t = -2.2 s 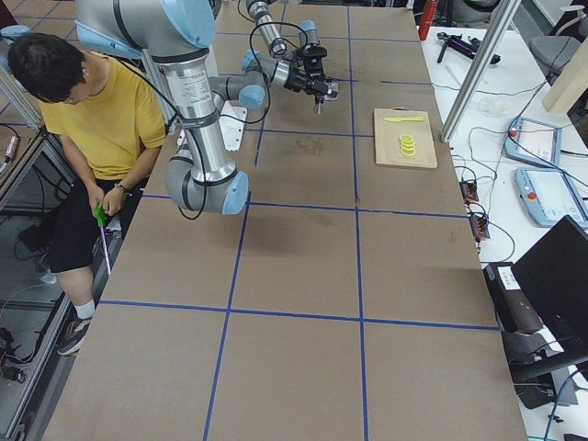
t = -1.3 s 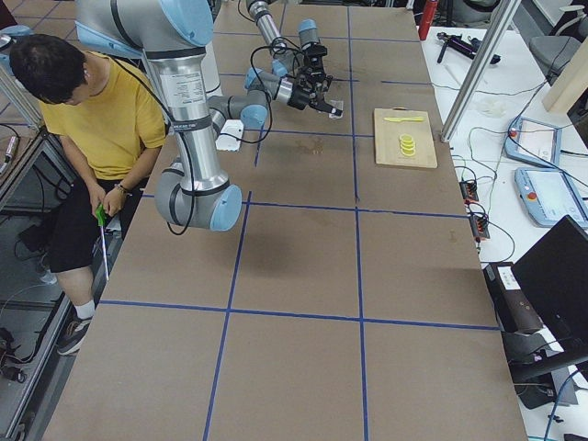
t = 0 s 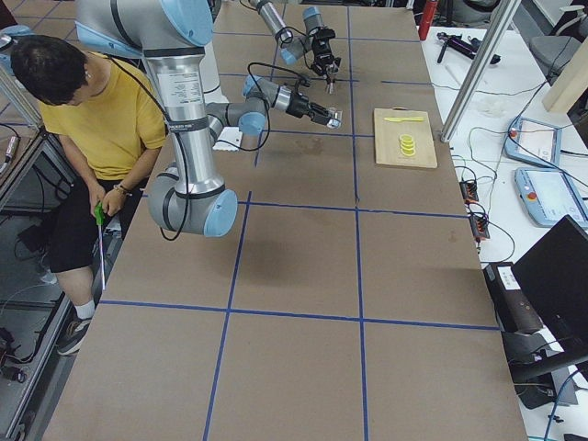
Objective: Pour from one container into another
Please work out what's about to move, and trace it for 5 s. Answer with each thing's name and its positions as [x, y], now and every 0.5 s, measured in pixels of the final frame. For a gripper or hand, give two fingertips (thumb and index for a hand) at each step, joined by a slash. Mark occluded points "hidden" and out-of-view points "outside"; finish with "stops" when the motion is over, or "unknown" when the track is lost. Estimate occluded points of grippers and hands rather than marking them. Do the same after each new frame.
steel jigger: [331, 81] [328, 67] [325, 55] [322, 43] [318, 40] [315, 44] [313, 49] [313, 50] [315, 49] [314, 52] [313, 56]
robot's left gripper: [330, 84]/[325, 85] [329, 70]/[325, 71] [321, 57]/[317, 58] [320, 44]/[316, 45] [319, 42]/[316, 43] [315, 47]/[311, 48] [311, 53]/[308, 54] [313, 52]/[311, 53] [314, 52]/[312, 53] [314, 54]/[312, 56] [313, 59]/[311, 61]

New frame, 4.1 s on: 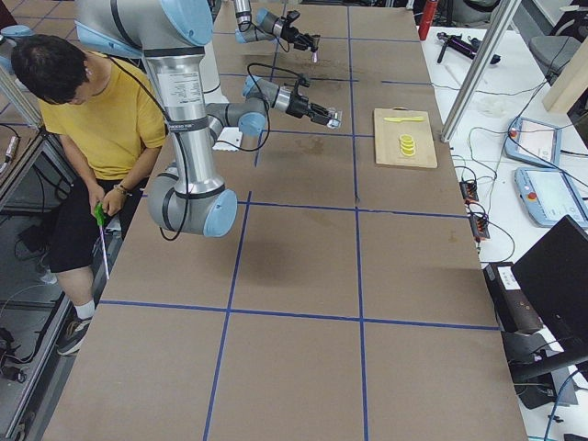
steel jigger: [315, 49] [314, 53] [313, 57] [311, 61] stops
hand on the left: [101, 203]/[95, 216] [101, 203]/[95, 216] [102, 204]/[95, 216] [102, 204]/[96, 216] [102, 205]/[96, 218] [102, 207]/[96, 220] [101, 217]/[95, 229] [95, 241]/[86, 251] [95, 245]/[85, 254] [96, 241]/[87, 250] [94, 246]/[85, 255]
robot's left gripper: [314, 52]/[312, 53] [314, 55]/[312, 57] [312, 60]/[311, 61] [310, 64]/[308, 65] stops

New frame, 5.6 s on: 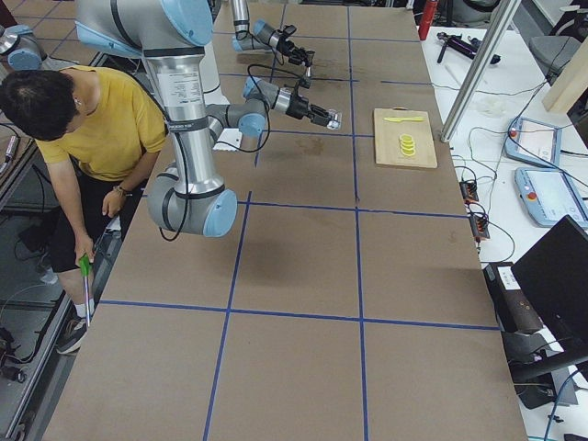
hand on the left: [91, 258]/[80, 266] [91, 235]/[82, 244] [91, 211]/[84, 221] [91, 189]/[86, 200] [92, 188]/[87, 199] [92, 187]/[88, 198] [93, 186]/[89, 197] [94, 186]/[91, 197] stops

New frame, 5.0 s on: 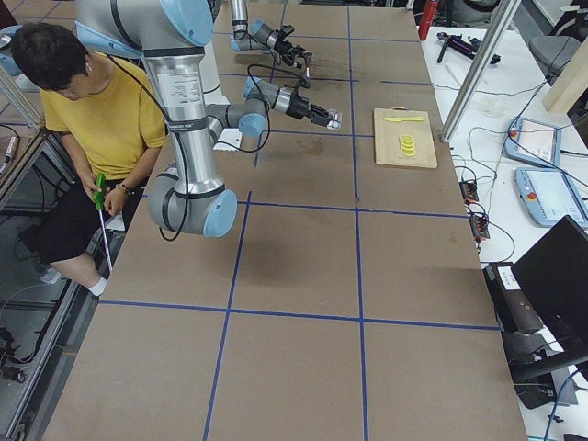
hand on the right: [105, 202]/[107, 212] [105, 203]/[108, 213] [105, 204]/[108, 214] [105, 205]/[108, 214] [105, 206]/[108, 215] [100, 182]/[101, 190] [94, 144]/[90, 148] [87, 106]/[78, 107] [85, 94]/[74, 94] stops
robot's left gripper: [307, 63]/[298, 70] [309, 56]/[300, 62] [310, 50]/[302, 55] [313, 42]/[303, 48] [329, 36]/[316, 44] [342, 33]/[330, 43] [362, 8]/[350, 22] outside/[357, 3] outside/[339, 4] outside outside

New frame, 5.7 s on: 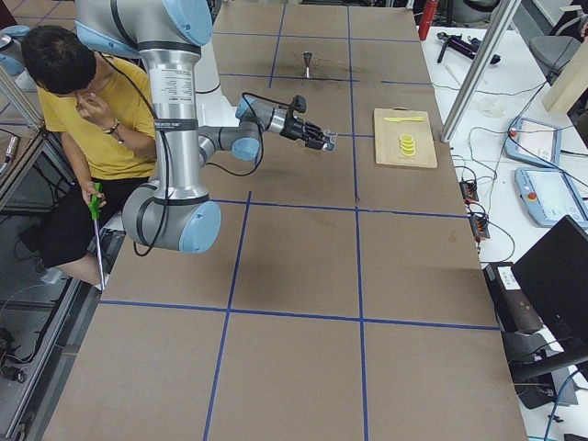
small clear glass cup: [329, 141] [324, 178] [313, 200] [308, 203] [304, 206] [304, 206] [304, 206] [304, 206] [304, 206] [304, 206] hidden
hand on the left: [100, 195]/[91, 206] [101, 196]/[91, 206] [101, 195]/[91, 206] [101, 194]/[91, 206] [100, 194]/[91, 206] [99, 194]/[91, 206] [97, 193]/[89, 205] [96, 193]/[89, 204] [97, 192]/[90, 203] [97, 191]/[91, 202] [86, 193]/[79, 205]
hand on the right: [89, 94]/[77, 94] [89, 95]/[75, 96] [89, 95]/[75, 96] [89, 96]/[76, 97] [88, 97]/[76, 98] [88, 97]/[77, 99] [84, 148]/[78, 154] outside outside outside outside
robot's right gripper: [332, 142]/[333, 148] [328, 179]/[329, 188] [315, 197]/[316, 207] [309, 200]/[310, 209] [308, 202]/[309, 212] [306, 196]/[308, 211] [305, 193]/[308, 211] [314, 190]/[315, 208] [324, 178]/[327, 195] [354, 194]/[359, 212] [371, 226]/[378, 249]

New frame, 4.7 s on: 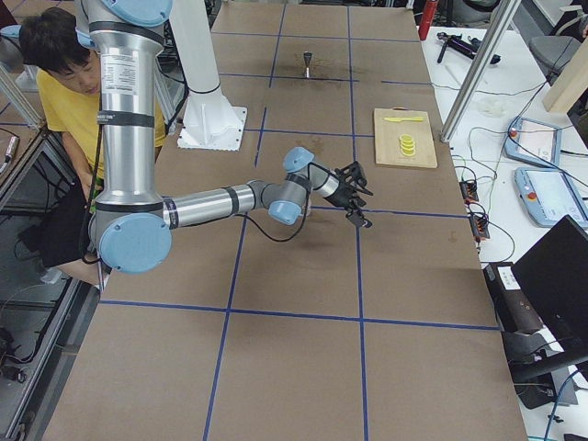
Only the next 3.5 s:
hand on the left: [97, 191]/[91, 202] [79, 194]/[72, 206] outside outside outside outside outside outside
robot's right gripper: [363, 206]/[369, 225] [370, 236]/[379, 260] [341, 270]/[344, 300] [326, 282]/[323, 314] [320, 294]/[317, 326] [315, 292]/[312, 324] stops

